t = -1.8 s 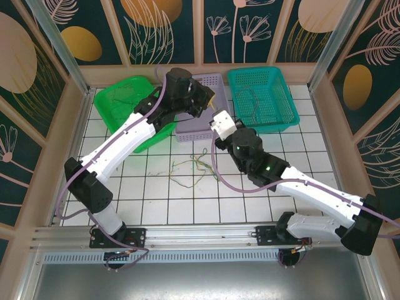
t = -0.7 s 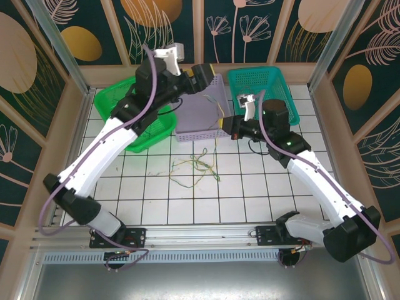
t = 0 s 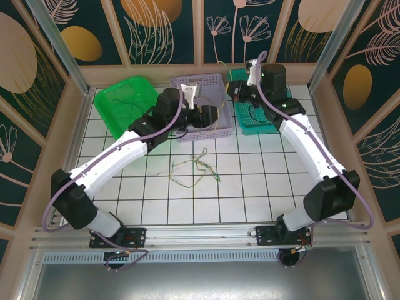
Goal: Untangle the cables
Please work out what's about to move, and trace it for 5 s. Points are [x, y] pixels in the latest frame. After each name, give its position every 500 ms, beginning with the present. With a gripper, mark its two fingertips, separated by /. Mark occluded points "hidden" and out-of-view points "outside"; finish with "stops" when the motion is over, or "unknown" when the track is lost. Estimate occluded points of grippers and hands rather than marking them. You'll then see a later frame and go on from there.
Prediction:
yellow-green cable: [223, 99] [222, 99] [227, 90] [219, 90] [213, 105] stops
long yellow-green cable: [199, 164] [199, 164] [199, 164] [199, 164] [199, 164] [199, 164] [199, 164] [199, 164] [210, 160] [226, 156] [227, 156]
twisted yellow-green cable: [191, 175] [191, 175] [191, 175] [191, 175] [191, 175] [191, 175] [191, 175] [191, 175] [194, 170] [195, 163] [191, 161]
robot's left gripper: [204, 109]/[216, 110] [218, 112]/[220, 113] [224, 102]/[225, 102] [220, 95]/[220, 95] [211, 107]/[220, 104] [200, 79]/[211, 73] [171, 159]/[180, 153] [167, 179]/[177, 174] [168, 165]/[169, 165] [157, 158]/[158, 158] [139, 155]/[139, 154]
robot's right gripper: [228, 87]/[228, 87] [226, 84]/[227, 84] [235, 77]/[248, 81] [263, 80]/[277, 85] [262, 95]/[275, 100] [262, 100]/[274, 105] [225, 163]/[236, 165] [212, 180]/[225, 179] [216, 173]/[216, 173] [242, 172]/[242, 172] [251, 170]/[251, 170]

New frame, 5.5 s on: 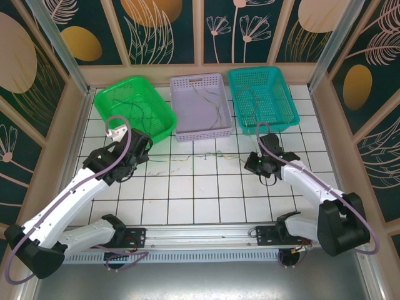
long yellow-green cable: [227, 154] [222, 158] [226, 156] [235, 157] [239, 177] [242, 178] [244, 179] [243, 181] [243, 180] [249, 184] [252, 155]
twisted yellow-green cable: [189, 158] [200, 172] [204, 169] [209, 167] [216, 179] [219, 180] [223, 186] [223, 187] [223, 186] [225, 188] [218, 171]
robot's left gripper: [133, 151]/[134, 151] [181, 164]/[181, 164] [177, 162]/[177, 161] [186, 157]/[186, 157] [190, 160]/[190, 160] [194, 160]/[194, 160] [198, 168]/[199, 168] [198, 168]/[199, 168] [198, 168]/[198, 168] [197, 168]/[197, 168] [179, 170]/[179, 170]
robot's right gripper: [249, 166]/[249, 166] [223, 172]/[223, 172] [231, 168]/[231, 168] [232, 165]/[240, 168] [245, 144]/[255, 150] [251, 153]/[261, 160] [260, 169]/[268, 176] [258, 178]/[263, 183] [259, 177]/[261, 179] [261, 169]/[261, 169] [276, 136]/[276, 136]

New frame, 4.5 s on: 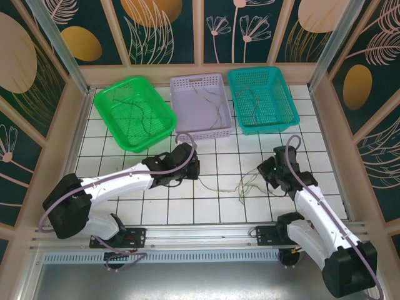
long yellow-green cable: [249, 184] [252, 155] [256, 142] [257, 135] [250, 137] [241, 151] [236, 155] [237, 147] [239, 149] [238, 154] [238, 153]
twisted yellow-green cable: [225, 188] [218, 171] [212, 156] [209, 153] [206, 152] [209, 151] [212, 152] [217, 156] [222, 161] [224, 166] [223, 167]
robot's left gripper: [197, 168]/[197, 168] [179, 170]/[179, 170] [166, 163]/[166, 163] [165, 162]/[165, 162] [171, 142]/[171, 142] [183, 126]/[184, 126] [186, 121]/[186, 121] [194, 142]/[194, 142] [185, 143]/[200, 141] [202, 135]/[213, 134] [213, 158]/[222, 161]
robot's right gripper: [261, 168]/[261, 169] [277, 136]/[277, 136] [298, 124]/[298, 124] [302, 115]/[302, 115] [247, 120]/[247, 120] [234, 127]/[234, 127] [231, 133]/[232, 133] [240, 128]/[240, 128] [241, 129]/[241, 129] [238, 132]/[238, 132] [235, 134]/[235, 134]

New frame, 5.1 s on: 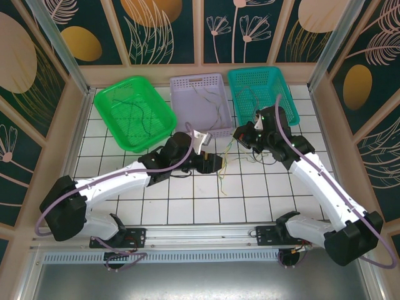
long yellow-green cable: [238, 152] [235, 151] [233, 150] [230, 149] [254, 139] [283, 110] [257, 87] [240, 97] [224, 102] [210, 105] [196, 107]
twisted yellow-green cable: [223, 167] [222, 165] [221, 163] [219, 161] [212, 161] [199, 160] [193, 165] stops
robot's left gripper: [215, 158]/[224, 161] [221, 161]/[222, 161] [219, 160]/[220, 160] [218, 161]/[219, 162] [216, 162]/[217, 162] [190, 173]/[191, 173] [192, 167]/[203, 165] [189, 121]/[201, 114] [204, 114]/[206, 98] [191, 103]/[191, 102] [134, 64]/[134, 63]
robot's right gripper: [234, 135]/[234, 135] [234, 133]/[236, 136] [240, 157]/[242, 170] [232, 145]/[231, 156] [230, 149]/[230, 149] [295, 109]/[294, 109] [244, 112]/[245, 112] [235, 123]/[235, 123] [222, 130]/[222, 130] [213, 137]/[214, 137] [217, 142]/[217, 142]

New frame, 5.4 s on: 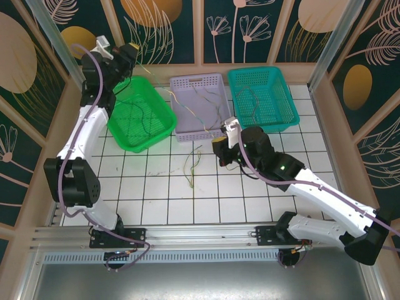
long yellow-green cable: [185, 109] [196, 102] [206, 100] [209, 103] [211, 106] [211, 106] [211, 104] stops
twisted yellow-green cable: [193, 166] [193, 166] [193, 166] [193, 166] [193, 166] [193, 166] [193, 166] [193, 166] [193, 166] [193, 167] [196, 157]
robot's left gripper: [133, 46]/[133, 45] [140, 37]/[140, 36] [147, 77]/[148, 76] [174, 96]/[175, 95] [195, 112]/[200, 103] [196, 114]/[203, 100] [187, 104]/[194, 89] [170, 141]/[177, 133] [177, 168]/[187, 164] [183, 166]/[190, 165] [192, 153]/[192, 153]
robot's right gripper: [214, 143]/[214, 143] [217, 137]/[217, 137] [229, 97]/[229, 97] [215, 82]/[215, 82] [216, 94]/[216, 94] [219, 96]/[219, 96] [213, 91]/[222, 96] [218, 84]/[229, 89] [208, 153]/[218, 157] [212, 148]/[221, 152] [216, 145]/[225, 148]

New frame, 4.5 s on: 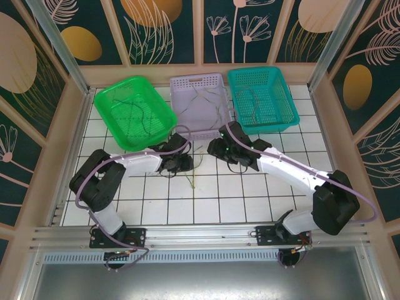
twisted yellow-green cable: [193, 167] [196, 157] [199, 158] [203, 161] [208, 158] [210, 154] [211, 149] [209, 144] stops
robot's left gripper: [184, 166]/[190, 165] [192, 153]/[192, 153] [195, 154]/[196, 154] [198, 157]/[199, 157] [191, 151]/[192, 151] [183, 146]/[183, 145] [184, 135]/[185, 135] [189, 131]/[189, 131] stops
robot's right gripper: [212, 149]/[221, 152] [216, 145]/[225, 148] [204, 141]/[212, 144] [206, 141]/[207, 141] [231, 135]/[231, 135] [244, 144]/[244, 144] [240, 139]/[241, 144] [224, 140]/[230, 146] [216, 141]/[222, 147] [217, 143]/[218, 144] [226, 139]/[226, 140]

